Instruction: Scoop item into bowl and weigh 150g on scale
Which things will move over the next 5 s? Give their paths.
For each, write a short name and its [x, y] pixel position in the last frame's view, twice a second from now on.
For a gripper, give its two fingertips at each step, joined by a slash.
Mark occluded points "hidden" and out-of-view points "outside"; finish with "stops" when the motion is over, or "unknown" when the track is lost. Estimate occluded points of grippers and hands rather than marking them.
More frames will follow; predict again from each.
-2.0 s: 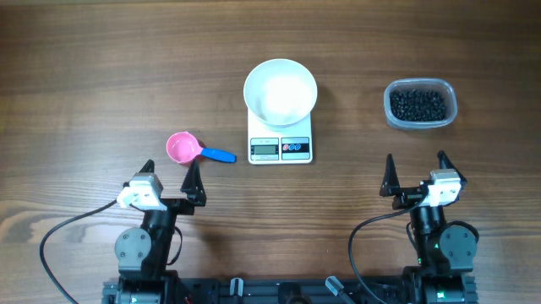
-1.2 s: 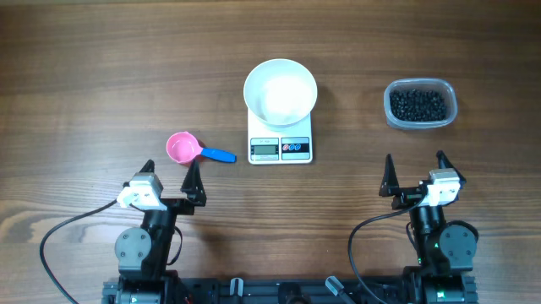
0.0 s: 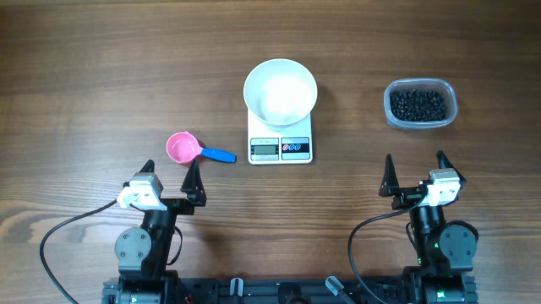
robot's left gripper: [153, 161]/[195, 161] [153, 161]/[195, 161] [153, 161]/[195, 161] [153, 161]/[195, 161] [153, 161]/[195, 161] [153, 161]/[195, 161] [151, 151]/[195, 157] [136, 149]/[183, 149] [132, 115]/[181, 112] [138, 112]/[186, 109] [127, 139]/[163, 113]

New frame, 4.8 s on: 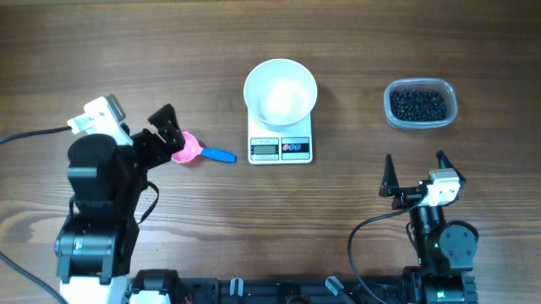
pink scoop with blue handle: [195, 149] [195, 149] [195, 149] [195, 149] [195, 149] [196, 149] [194, 136] [192, 120] [190, 109] stops
robot's left gripper: [128, 126]/[170, 108] [141, 159]/[169, 126] [159, 173]/[182, 138] [169, 170]/[185, 145] [175, 166]/[183, 153] [179, 162]/[181, 158] [177, 155]/[177, 155] [173, 120]/[173, 119] [172, 113]/[172, 113] [166, 116]/[166, 116] [170, 118]/[170, 118]

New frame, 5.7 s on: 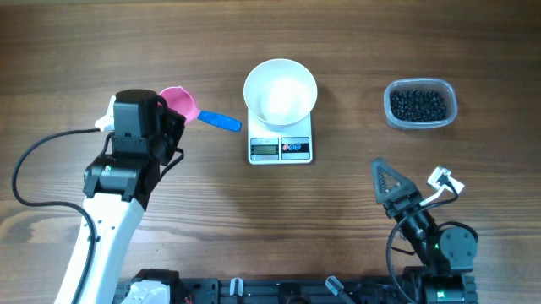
pink scoop with blue handle: [194, 108] [195, 108] [204, 108] [227, 106] [247, 108] [269, 117] [283, 125] [286, 127] [292, 131] stops
robot's left gripper: [174, 118]/[174, 118] [174, 118]/[174, 117] [186, 118]/[186, 118] [209, 115]/[210, 115] [231, 113]/[232, 113] [254, 121]/[254, 121] [266, 129]/[266, 129] [271, 132]/[271, 132] [275, 135]/[275, 134] stops
robot's right gripper: [373, 161]/[380, 165] [361, 161]/[379, 169] [350, 159]/[366, 161] [349, 156]/[364, 150] [326, 160]/[338, 146] [304, 148]/[313, 137] [301, 145]/[306, 138] [301, 145]/[306, 139] stops

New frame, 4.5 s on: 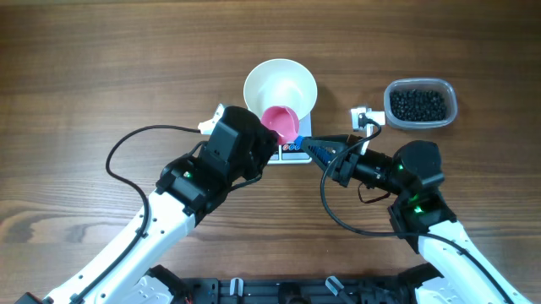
robot's right gripper: [303, 143]/[305, 141] [304, 142]/[304, 141] [304, 143]/[304, 143] [304, 144]/[304, 143] [303, 147]/[304, 146] [302, 150]/[303, 149] [302, 149]/[302, 149] [302, 149]/[302, 149] [302, 150]/[302, 149] [300, 153]/[301, 153] [300, 155]/[301, 154]

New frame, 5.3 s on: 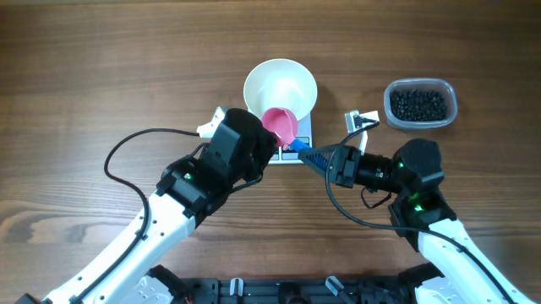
robot's right gripper: [300, 154]/[301, 154] [295, 151]/[297, 150] [293, 149]/[296, 147] [293, 149]/[295, 147] [290, 149]/[292, 146] stops

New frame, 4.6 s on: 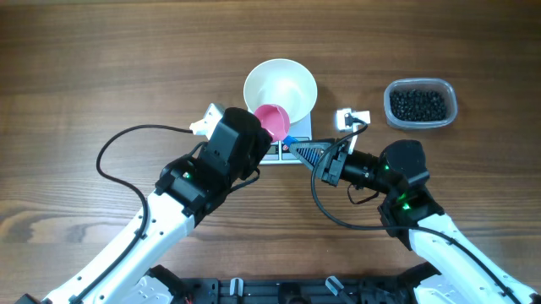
pink scoop with blue handle: [283, 130] [282, 129] [282, 128] [287, 121] [315, 111] [348, 102] [387, 93] [408, 78] [410, 73] stops
robot's left gripper: [265, 133]/[265, 133] [264, 132]/[264, 132] [254, 143]/[271, 120] [232, 131]/[256, 105] [224, 128]/[257, 106] [223, 131]/[257, 109] [243, 119]/[243, 119] [283, 152]/[283, 152] [287, 154]/[287, 154] [290, 146]/[290, 146] [287, 146]/[287, 146]
robot's right gripper: [291, 146]/[292, 145] [292, 145]/[292, 144] [293, 141]/[294, 140] [298, 139]/[298, 138] [318, 117]/[318, 117] [355, 116]/[356, 116] [395, 113]/[396, 113] [413, 98]/[414, 98] [412, 95]/[413, 95] stops

